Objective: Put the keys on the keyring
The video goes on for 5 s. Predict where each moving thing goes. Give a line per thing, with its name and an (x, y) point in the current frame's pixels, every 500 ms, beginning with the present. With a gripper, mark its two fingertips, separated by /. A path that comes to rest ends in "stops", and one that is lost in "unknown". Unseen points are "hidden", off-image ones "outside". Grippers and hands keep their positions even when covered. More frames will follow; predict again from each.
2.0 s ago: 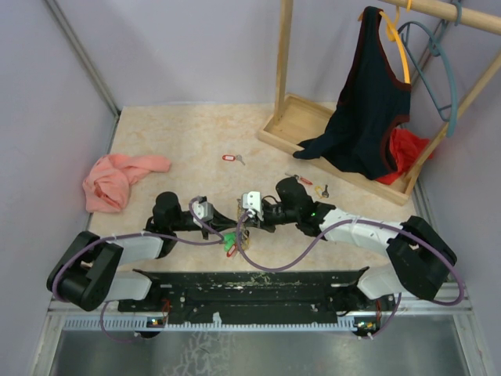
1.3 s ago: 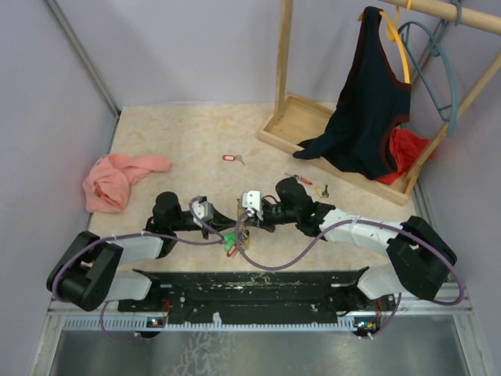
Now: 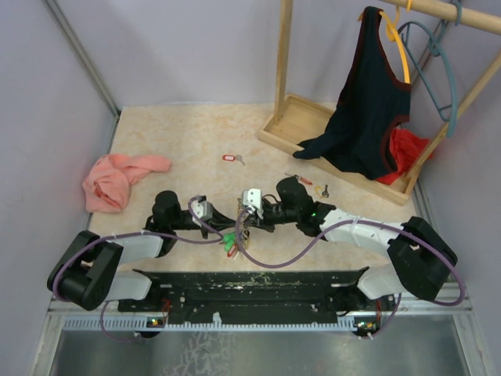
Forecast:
large keyring with tagged keys: (237, 231) (237, 231) (236, 231) (236, 230) (235, 227) (234, 226) (233, 226) (233, 226) (231, 223) (231, 221) (232, 225)
robot's left gripper: (238, 224)/(238, 224) (238, 224)/(238, 224) (237, 223)/(237, 223) (236, 221)/(236, 221) (233, 216)/(233, 216) (232, 213)/(232, 213) (231, 213)/(231, 213) (231, 214)/(231, 214) (228, 209)/(228, 209) (227, 210)/(227, 210) (230, 213)/(230, 213)
robot's right gripper: (243, 224)/(243, 223) (241, 222)/(241, 222) (238, 220)/(238, 220) (234, 220)/(234, 219) (235, 216)/(235, 216) (235, 215)/(235, 214) (238, 224)/(239, 221) (241, 226)/(242, 221) (249, 226)/(252, 221) (243, 217)/(245, 212) (235, 220)/(235, 216)

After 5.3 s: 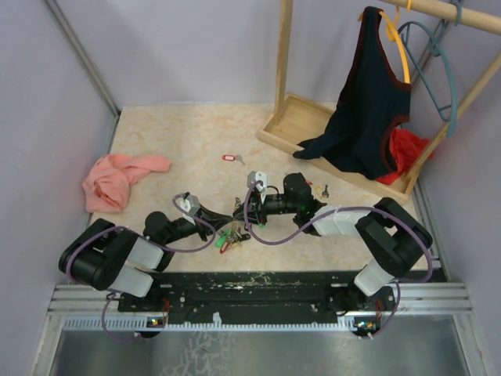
robot's left gripper: (232, 217)/(232, 217) (232, 219)/(232, 219) (232, 220)/(232, 220) (233, 222)/(233, 222) (234, 222)/(234, 222) (234, 220)/(234, 222) (232, 219)/(234, 227) (236, 216)/(237, 224) (238, 215)/(238, 222) (240, 218)/(240, 221) (242, 220)/(242, 222)
robot's right gripper: (233, 217)/(233, 214) (235, 220)/(235, 217) (236, 223)/(236, 221) (237, 223)/(237, 220) (236, 223)/(236, 220) (239, 224)/(239, 223) (246, 214)/(246, 213) (248, 216)/(248, 215) (244, 216)/(244, 215) stops

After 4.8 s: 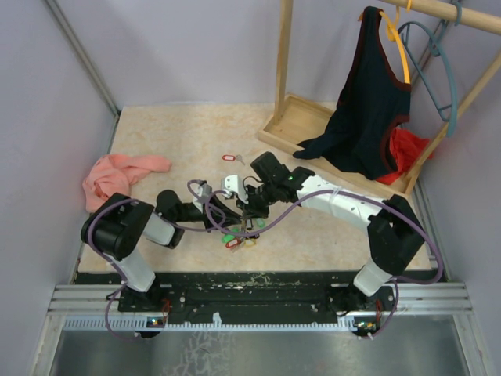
large keyring with tagged keys: (242, 232) (242, 232) (243, 230) (242, 231) (241, 233) (238, 231) (230, 227) (225, 222) stops
robot's left gripper: (241, 219)/(241, 221) (242, 222)/(242, 222) (241, 224)/(241, 224) (241, 223)/(241, 223) (239, 224)/(239, 224) (235, 222)/(235, 222) (228, 216)/(228, 216) (224, 210)/(224, 210) stops
robot's right gripper: (243, 219)/(243, 218) (241, 218)/(241, 217) (250, 213)/(251, 206) (244, 217)/(246, 211) (244, 212)/(247, 208) (253, 215)/(256, 210) (253, 227)/(258, 220) (253, 230)/(257, 223) (249, 228)/(253, 222) (250, 230)/(252, 225) (253, 229)/(253, 229)

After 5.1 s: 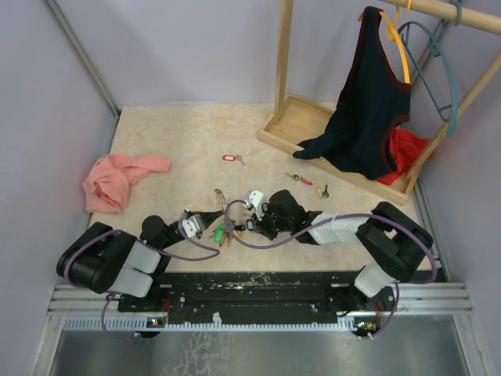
key with black tag: (250, 224) hidden hidden hidden hidden (277, 232) (277, 232) (277, 232) (277, 232) (277, 231) (264, 224)
robot's right gripper: (254, 230)/(255, 229) (268, 213)/(269, 213) (278, 219)/(278, 218) (287, 231)/(287, 231) (275, 223)/(278, 220) (276, 225)/(281, 220) (275, 224)/(278, 221) (275, 223)/(278, 220) (275, 226)/(278, 224) (275, 225)/(276, 224) (264, 219)/(265, 219)

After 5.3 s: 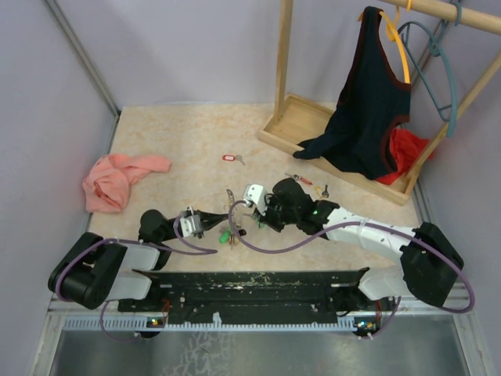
robot's right gripper: (260, 220)/(260, 220) (250, 215)/(250, 214) (243, 211)/(243, 211) (242, 218)/(242, 218) stops

